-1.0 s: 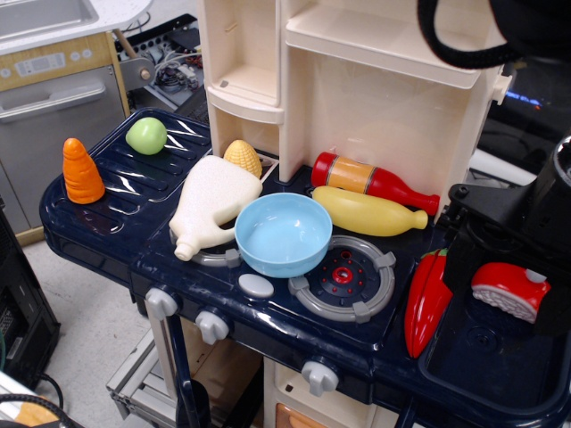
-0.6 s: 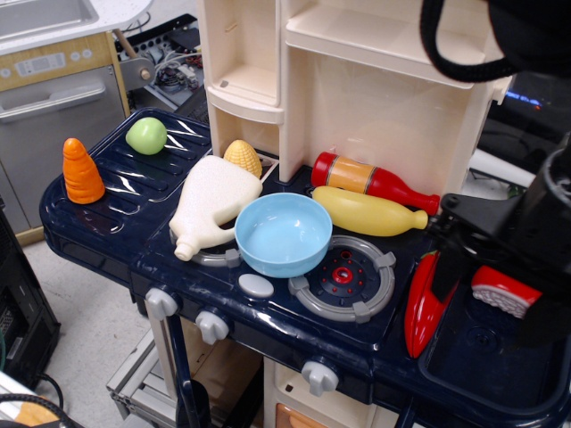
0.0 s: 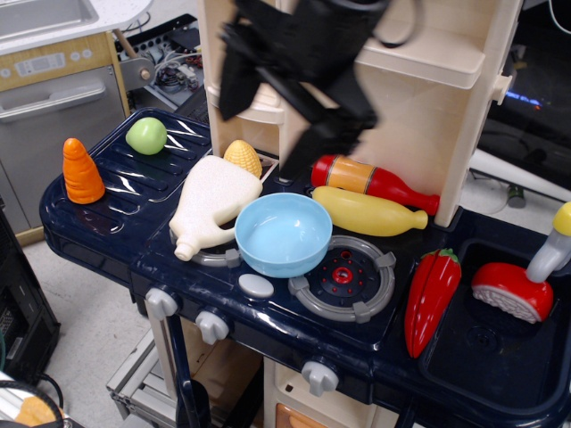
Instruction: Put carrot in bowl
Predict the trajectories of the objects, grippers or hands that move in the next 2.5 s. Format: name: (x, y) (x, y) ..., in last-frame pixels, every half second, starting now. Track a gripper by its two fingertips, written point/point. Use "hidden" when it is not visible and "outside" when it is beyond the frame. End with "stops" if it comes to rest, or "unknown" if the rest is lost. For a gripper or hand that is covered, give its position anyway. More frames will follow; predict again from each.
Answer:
black robot gripper: (225, 118)/(286, 177) (106, 93)/(148, 143) (70, 112)/(102, 156) (62, 130)/(86, 169) (67, 142)/(86, 179) (70, 152)/(85, 186)

